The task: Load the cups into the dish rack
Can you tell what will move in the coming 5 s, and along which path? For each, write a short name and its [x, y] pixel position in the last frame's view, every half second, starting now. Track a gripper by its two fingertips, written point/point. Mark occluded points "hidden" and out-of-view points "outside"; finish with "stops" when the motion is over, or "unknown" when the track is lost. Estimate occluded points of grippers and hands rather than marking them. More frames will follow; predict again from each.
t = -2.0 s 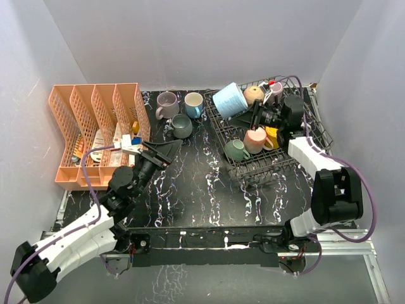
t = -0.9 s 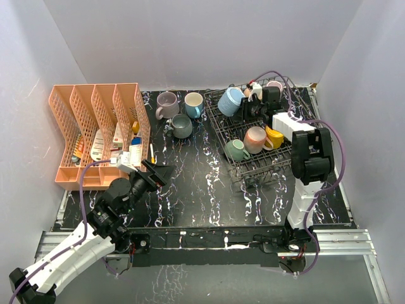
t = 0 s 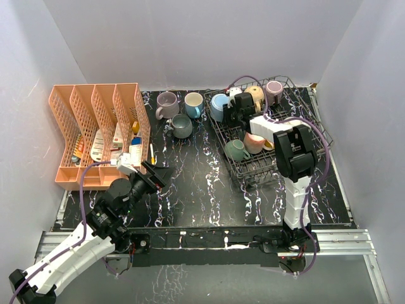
light blue textured mug: [220, 108] [219, 108] [220, 108] [220, 108] [220, 108] [220, 108] [219, 111] [217, 117] [215, 123] [213, 128] [212, 132]
wire dish rack: [268, 130] [268, 130] [268, 130] [268, 130] [268, 130] [268, 130] [268, 130] [266, 131] [264, 132] [262, 134] [261, 137]
small green mug: [236, 150] [236, 150] [236, 150] [236, 150] [236, 150] [236, 150] [238, 152] [242, 157] [246, 162] [249, 166] [249, 170]
peach mug: [254, 141] [254, 141] [254, 141] [254, 141] [254, 141] [254, 141] [255, 142] [258, 144] [260, 147] [262, 149] [262, 152]
coral pink mug: [236, 99] [236, 99] hidden hidden hidden [236, 99] [235, 100] [231, 104] [228, 108] [225, 112] [223, 115]
beige round mug: [254, 97] [254, 97] hidden hidden hidden [254, 97] [252, 98] [248, 100] [244, 103] [240, 105] [238, 108]
small lilac mug: [274, 92] [274, 92] [274, 92] [274, 92] [274, 92] [274, 92] [272, 93] [265, 93] [259, 93] [254, 94] [251, 97]
robot's right gripper: [224, 122]/[227, 121] [222, 122]/[226, 120] [219, 112]/[227, 108] [217, 119]/[224, 110] [221, 138]/[227, 130] [220, 147]/[226, 140] [220, 147]/[224, 143] [223, 149]/[226, 145] [232, 156]/[234, 153] [234, 167]/[236, 164] [227, 173]/[230, 161]

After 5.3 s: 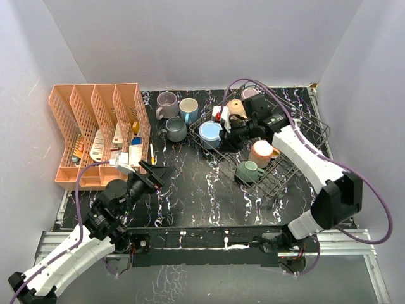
robot's right gripper: [218, 151]/[218, 147] [220, 150]/[220, 149] [225, 147]/[225, 147] [226, 141]/[226, 140] [218, 145]/[219, 144] [223, 142]/[223, 141] [236, 127]/[237, 126] [245, 120]/[246, 119] [250, 112]/[251, 111] [257, 110]/[258, 109] [254, 112]/[255, 111]

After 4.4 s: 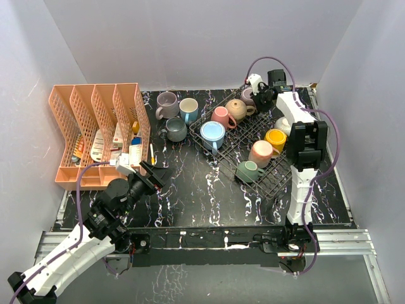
robot's left gripper: [163, 176]/[174, 169] [164, 176]/[176, 169] [164, 175]/[176, 168] [165, 175]/[177, 167] [165, 166]/[180, 161] [168, 147]/[191, 149] [167, 132]/[186, 143] [174, 125]/[183, 133] [176, 132]/[180, 135] [180, 136]/[181, 137] [179, 140]/[180, 140]
robot's right gripper: [256, 110]/[257, 109] [255, 111]/[256, 110] [257, 110]/[258, 109] [263, 104]/[264, 103] [259, 103]/[261, 100] [244, 130]/[246, 124] [249, 155]/[250, 149] [251, 152]/[253, 146] stops

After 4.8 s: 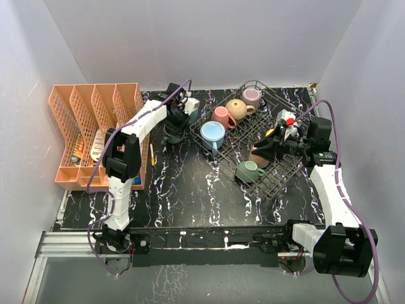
grey-green round mug: [174, 132] [177, 140] [180, 148] [183, 156] [194, 153] [204, 145] [210, 130] [214, 125] [217, 123] [223, 122] [237, 113]
robot's left gripper: [180, 136]/[181, 137] [176, 143]/[177, 143] [180, 155]/[181, 155] [183, 154]/[184, 154] [194, 154]/[195, 154] [203, 144]/[203, 144] [207, 130]/[208, 130] [215, 128]/[215, 128] [216, 125]/[216, 125] [210, 133]/[211, 134] [190, 142]/[193, 144]
robot's right gripper: [251, 151]/[253, 145] [250, 153]/[252, 146] [248, 162]/[249, 154] [248, 164]/[247, 155] [243, 166]/[243, 158] [232, 167]/[232, 161] [226, 156]/[225, 153] [217, 143]/[215, 144] [217, 141]/[216, 142] [219, 143]/[219, 144] [237, 134]/[238, 134]

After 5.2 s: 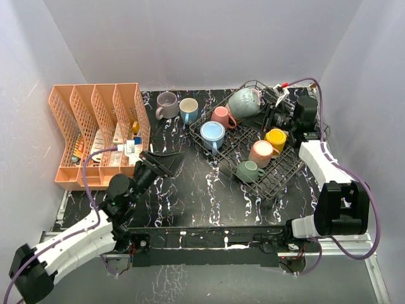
grey-green round mug: [244, 104] [259, 110] [265, 108] [266, 111] [262, 114] [261, 114] [260, 115] [260, 116] stops
robot's left gripper: [179, 151]/[186, 152] [160, 165]/[172, 164] [156, 168]/[169, 167] stops
robot's right gripper: [242, 121]/[244, 121] [257, 126]/[260, 126] [263, 122]/[266, 123] [263, 122]/[266, 123] [257, 126]/[259, 127] [255, 125]/[260, 128] [249, 124]/[258, 127] [243, 116]/[253, 119] [238, 115]/[246, 115] [242, 115]/[243, 114] [248, 123]/[248, 123]

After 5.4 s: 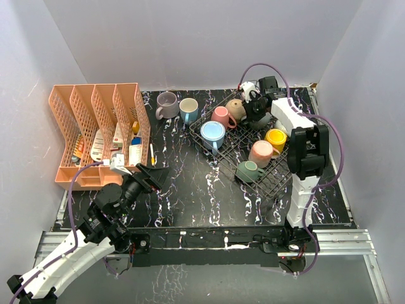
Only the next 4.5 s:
blue mug with cream interior: [189, 110] [189, 110] [189, 110] [189, 110] [189, 110] [188, 111] [187, 113] [179, 115] [180, 129] [192, 155]
robot's left gripper: [158, 170]/[171, 167] [155, 163]/[172, 161] [167, 139]/[186, 139] [166, 116]/[179, 113] [171, 106]/[180, 103] [174, 111]/[182, 109] [177, 113]/[179, 113] [168, 113]/[169, 113] [165, 133]/[166, 133] [183, 153]/[183, 153]
robot's right gripper: [247, 121]/[248, 120] [240, 127]/[242, 124] [244, 144]/[245, 140] [248, 140]/[249, 136] [248, 139]/[250, 135] [248, 139]/[250, 135] [248, 139]/[250, 135] [248, 139]/[249, 135] [246, 147]/[247, 141] [231, 164]/[230, 155]

